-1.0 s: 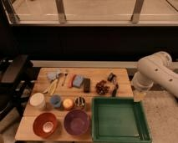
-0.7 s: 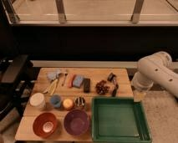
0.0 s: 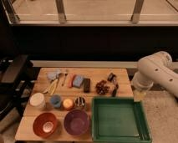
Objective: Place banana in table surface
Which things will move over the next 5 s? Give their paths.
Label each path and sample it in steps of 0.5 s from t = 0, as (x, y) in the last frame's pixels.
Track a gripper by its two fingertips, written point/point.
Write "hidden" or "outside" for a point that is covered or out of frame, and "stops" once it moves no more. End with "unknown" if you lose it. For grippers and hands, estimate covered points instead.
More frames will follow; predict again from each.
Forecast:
robot's right gripper: (137, 102)/(133, 85) (137, 102)/(133, 86) (136, 101)/(133, 87) (135, 98)/(122, 80) (117, 90)/(102, 76) (105, 90)/(90, 77) (105, 90)/(90, 77) (98, 86)/(82, 76) (80, 83)/(63, 76) (67, 84)/(50, 79) (67, 84)/(50, 78)

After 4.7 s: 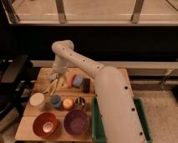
yellow banana peel: (52, 87) (52, 87) (52, 87) (52, 87) (52, 87) (51, 87) (51, 85) (57, 78) (64, 79) (67, 81) (65, 86)
robot's right gripper: (68, 84)/(51, 79) (64, 84)/(48, 78) (59, 85)/(43, 78) (58, 88)/(42, 82) (56, 90)/(45, 86) (52, 89)/(49, 88) (52, 86)/(51, 85) (61, 80)/(60, 80) (74, 82)/(67, 76) (75, 84)/(62, 75) (63, 86)/(50, 78)

